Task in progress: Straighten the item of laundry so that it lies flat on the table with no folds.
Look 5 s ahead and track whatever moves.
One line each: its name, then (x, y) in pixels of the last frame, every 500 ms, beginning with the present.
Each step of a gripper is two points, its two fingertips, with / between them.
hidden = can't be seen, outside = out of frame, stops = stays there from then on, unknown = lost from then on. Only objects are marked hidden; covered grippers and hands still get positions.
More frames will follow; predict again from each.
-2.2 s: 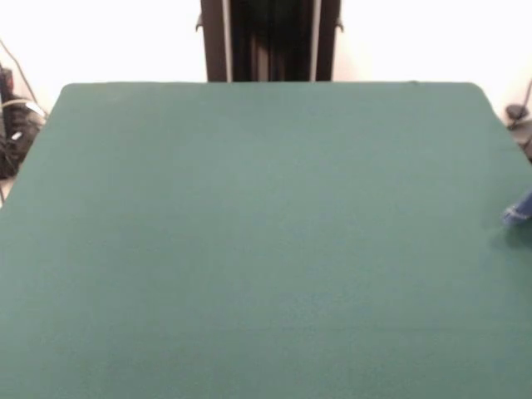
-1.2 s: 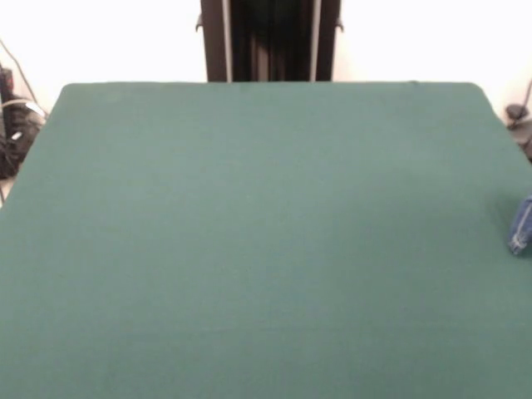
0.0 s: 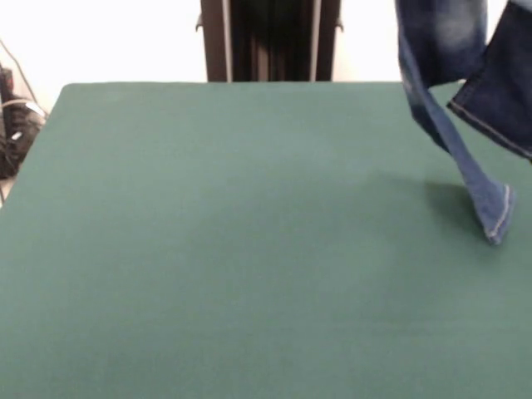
blue jeans: (471, 91) (403, 91) (275, 105) (204, 126) (147, 150) (138, 174) (142, 207) (147, 218) (150, 223) stops

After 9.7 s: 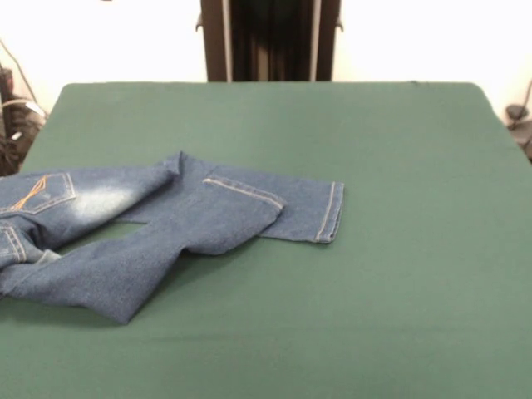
robot gripper: outside (117, 34)/(194, 34) (123, 89)/(194, 88) (151, 146)/(210, 138) (181, 178)/(229, 163) (193, 182)/(239, 167) (208, 188)/(255, 173) (231, 194)/(277, 178) (281, 196)/(322, 178) (319, 200)/(357, 181) (320, 210)/(354, 192)

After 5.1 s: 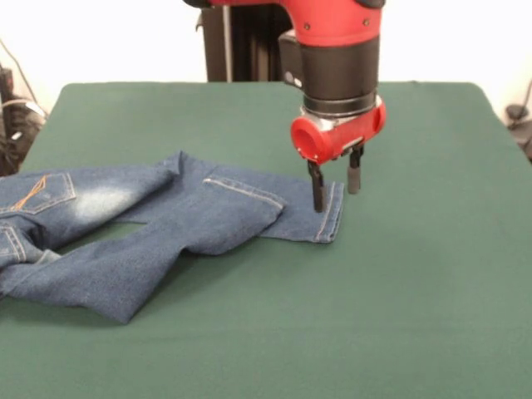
blue jeans: (141, 229) (141, 229) (141, 229) (141, 229) (141, 229) (141, 229) (141, 229) (142, 231) (143, 232) (147, 233) (155, 236)
robot gripper: (320, 211)/(354, 193) (291, 207)/(323, 191) (276, 220)/(308, 203) (268, 232)/(301, 214) (267, 235)/(300, 218) (267, 237)/(300, 219) (268, 238)/(301, 221) (273, 239)/(291, 228) (280, 238)/(290, 230) (292, 235)/(303, 227) (327, 228)/(338, 220)

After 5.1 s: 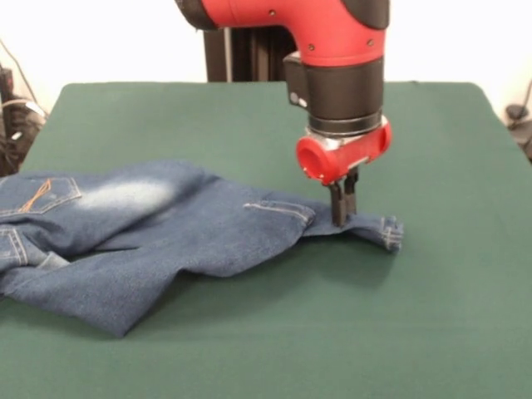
blue jeans: (158, 238) (162, 242) (164, 244) (167, 247) (170, 250) (175, 254) stops
robot gripper: (340, 225)/(351, 218) (352, 227)/(363, 219) (360, 233)/(371, 224) (364, 243)/(374, 234) (371, 247)/(390, 236) (379, 251)/(411, 235) (336, 227)/(378, 211) (259, 202)/(306, 188) (224, 213)/(271, 201) (218, 223)/(264, 210) (217, 234)/(260, 220)

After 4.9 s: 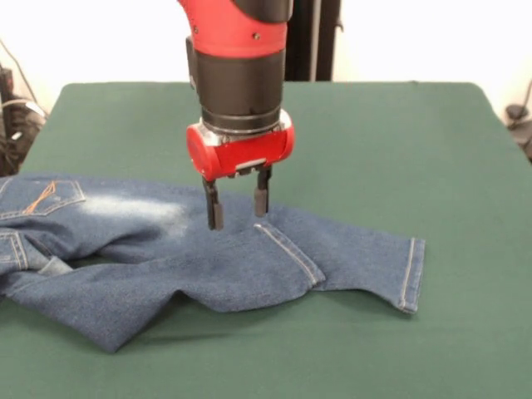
blue jeans: (176, 254) (176, 254) (176, 254) (176, 255) (177, 255) (177, 255) (178, 257) (181, 262) (185, 270) (189, 274) (194, 274)
robot gripper: (217, 229)/(261, 215) (216, 254)/(258, 239) (216, 267)/(256, 252) (219, 268)/(254, 255) (232, 266)/(244, 261) (232, 268)/(244, 262) (232, 269)/(246, 262) (236, 273)/(251, 267) (241, 279)/(259, 273) (249, 282)/(268, 277) (269, 291)/(288, 286)

